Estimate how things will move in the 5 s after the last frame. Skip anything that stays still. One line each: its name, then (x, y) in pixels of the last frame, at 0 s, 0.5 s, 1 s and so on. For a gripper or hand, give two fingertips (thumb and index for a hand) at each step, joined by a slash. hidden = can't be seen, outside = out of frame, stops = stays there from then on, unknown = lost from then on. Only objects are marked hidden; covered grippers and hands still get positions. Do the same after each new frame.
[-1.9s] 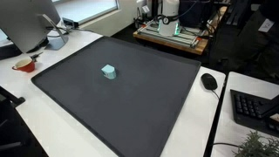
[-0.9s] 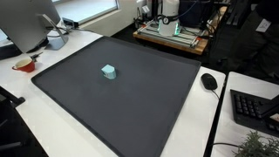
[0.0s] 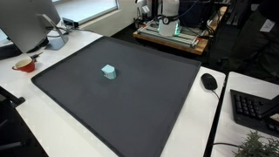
human hand: outside outside outside (266, 2)/(268, 9) outside outside outside (270, 2)/(272, 6) (270, 4)/(273, 11) (270, 4)/(274, 10) (266, 6)/(270, 14)
gripper: outside/(134, 1) outside/(133, 1) (115, 9)/(134, 16) (114, 34)/(131, 37) (118, 49)/(134, 47) (117, 57)/(132, 56) (114, 66)/(126, 63) (113, 67)/(125, 64) (109, 67)/(121, 63) (107, 72)/(119, 65) (106, 74)/(117, 66)

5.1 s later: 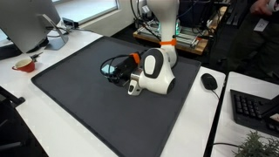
human hand: (266, 7)/(269, 14) (265, 8)/(268, 15) (264, 8)/(267, 15) (265, 7)/(268, 15) outside outside outside outside outside outside (269, 0)/(272, 3)
gripper: (106, 74)/(117, 66) (105, 75)/(115, 68) (105, 75)/(112, 70) (105, 75)/(111, 70) (106, 75)/(112, 70) (105, 72)/(112, 67) (105, 71)/(112, 67) (105, 71)/(112, 67) (105, 71)/(112, 67) (105, 71)/(112, 67) (106, 74)/(112, 69)

